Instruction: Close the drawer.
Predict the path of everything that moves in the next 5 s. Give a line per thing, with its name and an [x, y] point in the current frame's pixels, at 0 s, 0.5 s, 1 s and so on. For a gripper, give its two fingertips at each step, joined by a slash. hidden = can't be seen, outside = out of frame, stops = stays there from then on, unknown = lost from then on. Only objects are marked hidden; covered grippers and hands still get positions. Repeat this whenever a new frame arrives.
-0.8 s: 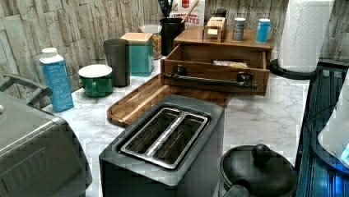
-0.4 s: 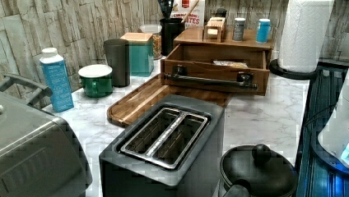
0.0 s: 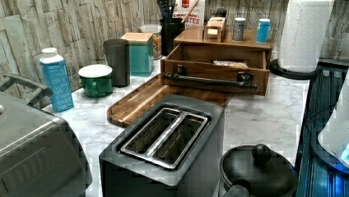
wooden drawer with black handle: [216, 68] [216, 68] [216, 68] [216, 68] [216, 68] [218, 64] [220, 60] [221, 56] [222, 54] stops
robot gripper: [165, 16]/[167, 15] [166, 38]/[168, 37] [164, 59]/[167, 58] [185, 82]/[188, 81] [198, 100]/[202, 99] [203, 92]/[206, 91] [207, 84]/[211, 84] [212, 77]/[215, 76] [213, 73]/[216, 72] [212, 70]/[216, 69] [212, 67]/[215, 66]

